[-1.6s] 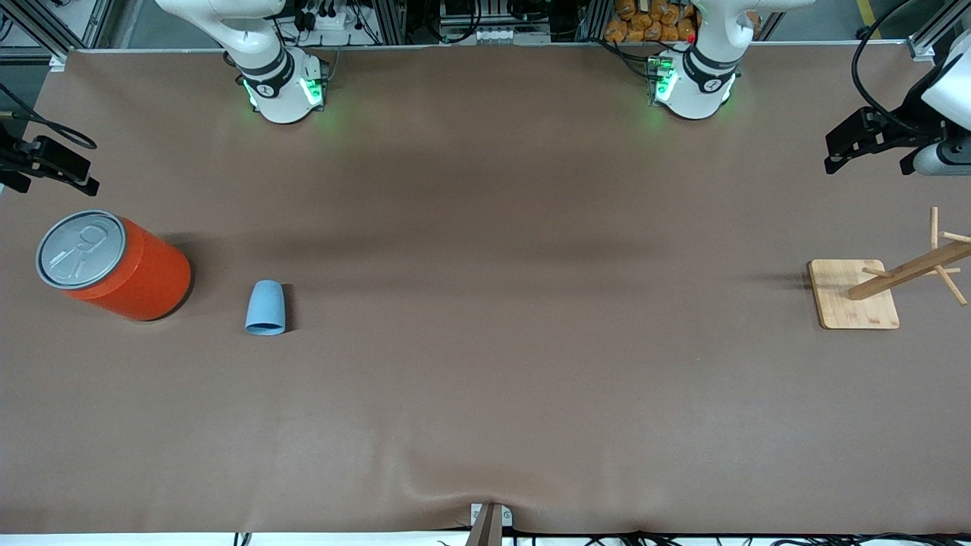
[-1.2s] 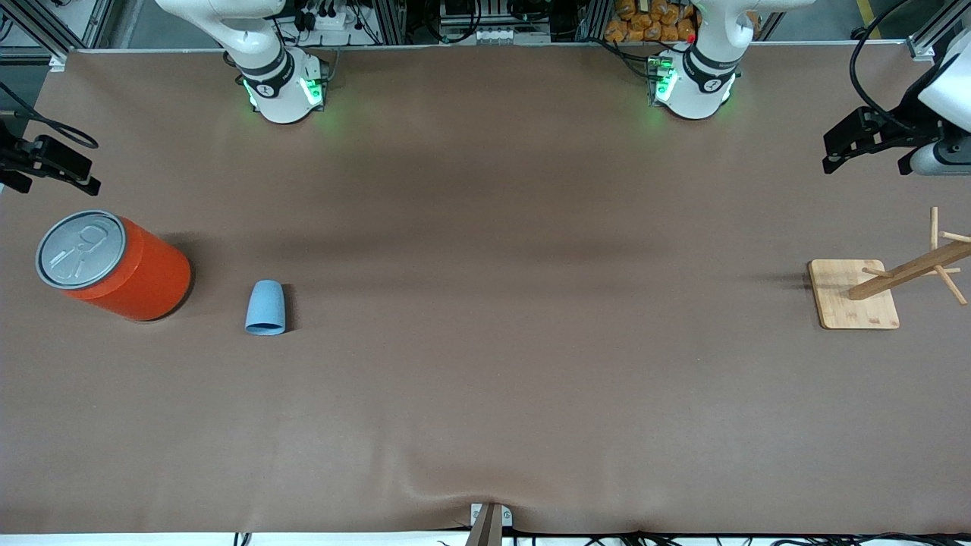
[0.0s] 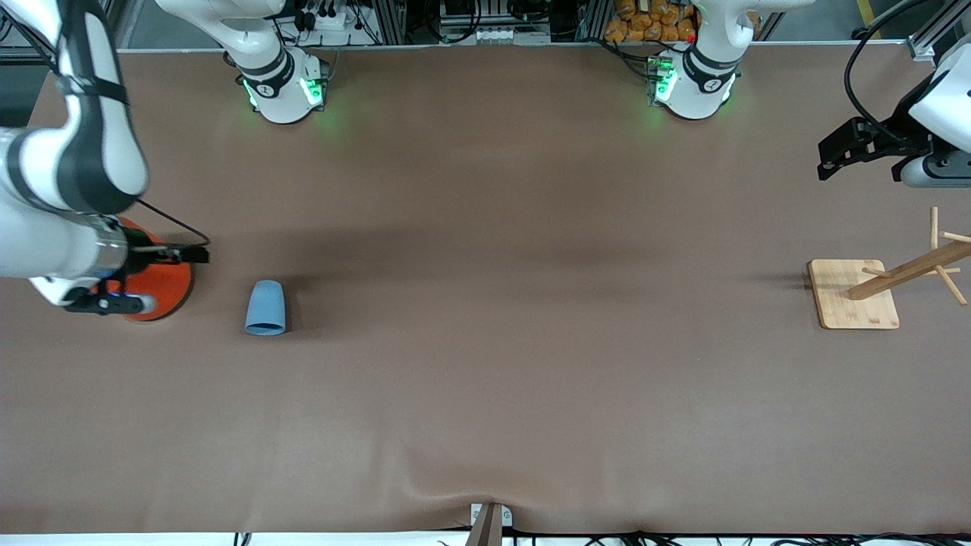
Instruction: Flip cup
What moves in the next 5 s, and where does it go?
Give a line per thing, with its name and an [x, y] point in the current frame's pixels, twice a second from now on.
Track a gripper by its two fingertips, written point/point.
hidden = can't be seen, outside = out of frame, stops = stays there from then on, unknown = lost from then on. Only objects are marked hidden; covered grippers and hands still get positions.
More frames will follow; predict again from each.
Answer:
blue cup: [265, 308] [265, 308] [265, 308] [265, 308] [262, 311] [253, 314] [313, 317] [370, 312] [424, 295] [477, 279] [510, 270]
robot's left gripper: [822, 175]/[890, 175] [822, 175]/[890, 175] [824, 175]/[891, 175] [825, 175]/[893, 175] [827, 176]/[895, 175] [829, 176]/[896, 175] [828, 176]/[896, 176] [827, 179]/[894, 178] [825, 180]/[892, 180] [810, 193]/[874, 193] [771, 232]/[819, 237]
robot's right gripper: [157, 254]/[203, 255] [212, 278]/[254, 277] [223, 297]/[263, 296] [240, 307]/[277, 305] [248, 311]/[280, 308] [234, 316]/[269, 311] [265, 325]/[302, 315] [356, 322]/[383, 293] [426, 326]/[435, 292] [496, 281]/[494, 250] [512, 282]/[510, 253]

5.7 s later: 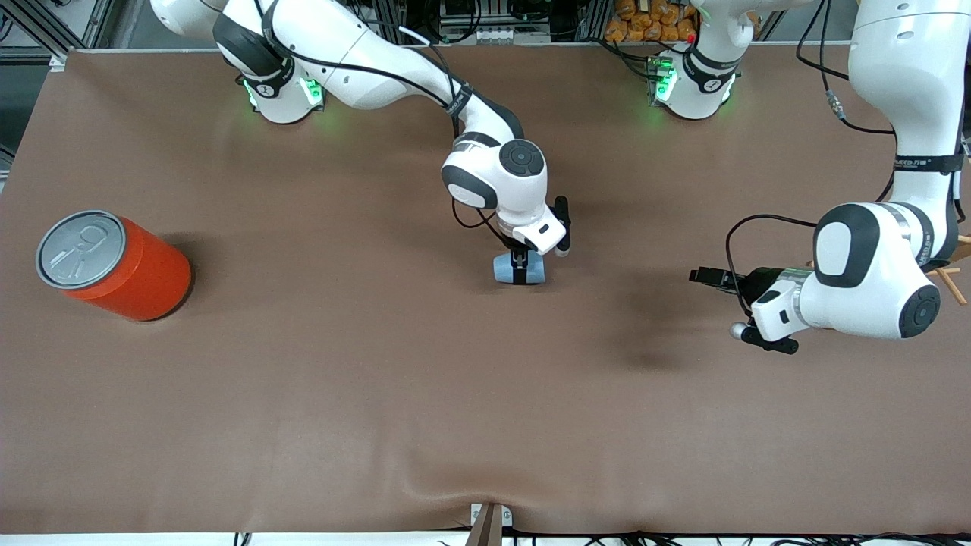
blue cup: [519, 268] [520, 273] [520, 273] [520, 273] [522, 273] [544, 288] [558, 297] hidden [677, 338] stops
robot's left gripper: [691, 276]/[725, 287] [665, 280]/[698, 290] [631, 276]/[663, 287] [559, 267]/[591, 272] [512, 266]/[545, 266] [508, 276]/[520, 276] [588, 314]/[590, 314] [655, 338]/[667, 337] [655, 337]/[701, 335] [755, 235]/[817, 243] [886, 160]/[960, 170]
robot's right gripper: [518, 281]/[518, 247] [519, 283]/[520, 248] [513, 277]/[515, 240] [444, 306]/[459, 264] [320, 355]/[356, 314] [178, 373]/[230, 344] [101, 298]/[161, 305] [72, 224]/[126, 242] [29, 195]/[83, 216] stops

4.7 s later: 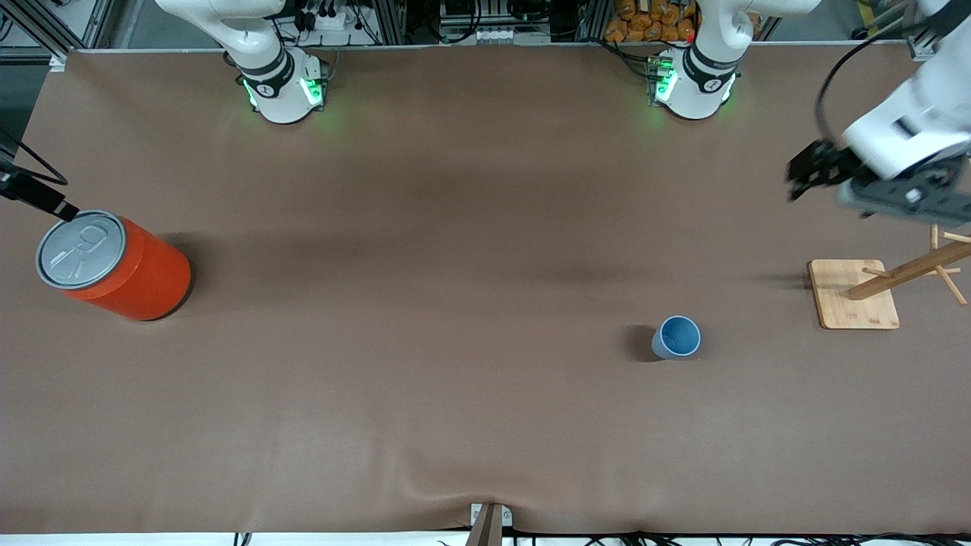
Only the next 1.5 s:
robot's left gripper: [795, 195]/[862, 210] [889, 173]/[956, 179] [804, 204]/[862, 200] [805, 192]/[869, 196]

